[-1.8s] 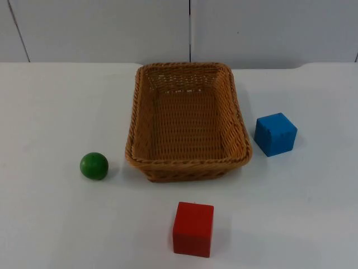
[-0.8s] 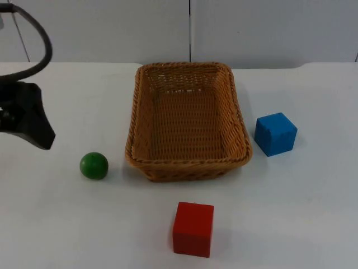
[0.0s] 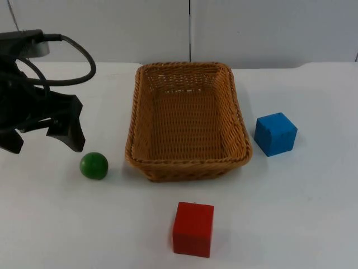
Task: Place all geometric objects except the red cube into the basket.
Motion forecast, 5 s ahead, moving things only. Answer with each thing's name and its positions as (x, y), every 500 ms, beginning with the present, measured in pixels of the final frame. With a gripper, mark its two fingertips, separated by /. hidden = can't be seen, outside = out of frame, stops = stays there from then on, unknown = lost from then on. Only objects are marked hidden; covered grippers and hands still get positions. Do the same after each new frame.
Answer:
green ball: (94, 166) (94, 166) (94, 166) (94, 166) (94, 166) (87, 160) (79, 152) (115, 106) (170, 108) (173, 125) (176, 142)
robot's left gripper: (25, 147)/(73, 146) (36, 149)/(83, 150) (36, 154)/(83, 154) (40, 140)/(86, 142) (61, 157)/(98, 167) (76, 167)/(96, 172) (74, 162)/(96, 164) (127, 110)/(150, 114) (166, 113)/(186, 118) (160, 124)/(194, 133) (156, 79)/(201, 85)

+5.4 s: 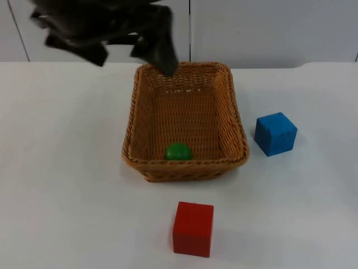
blue cube: (275, 134) (275, 134) (275, 134) (275, 134) (275, 134) (275, 134) (281, 109) (298, 45) (251, 32) (199, 67) (178, 102)
robot's left gripper: (112, 60)/(165, 65) outside/(30, 82) outside outside outside outside outside outside outside outside outside
robot's right gripper: outside outside outside outside (302, 118)/(345, 101) (265, 145)/(302, 131) (270, 139)/(290, 132) (297, 37)/(321, 30) (253, 40)/(275, 31) (172, 71)/(191, 63) (170, 108)/(189, 100)

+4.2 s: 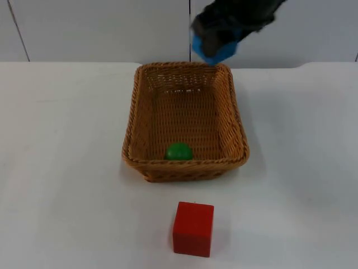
blue cube: (215, 42) (188, 84) (179, 104) (180, 107) stops
robot's right gripper: (210, 50)/(230, 42) (167, 85)/(186, 77) (166, 109)/(193, 99) (170, 1)/outside outside outside outside outside outside outside outside

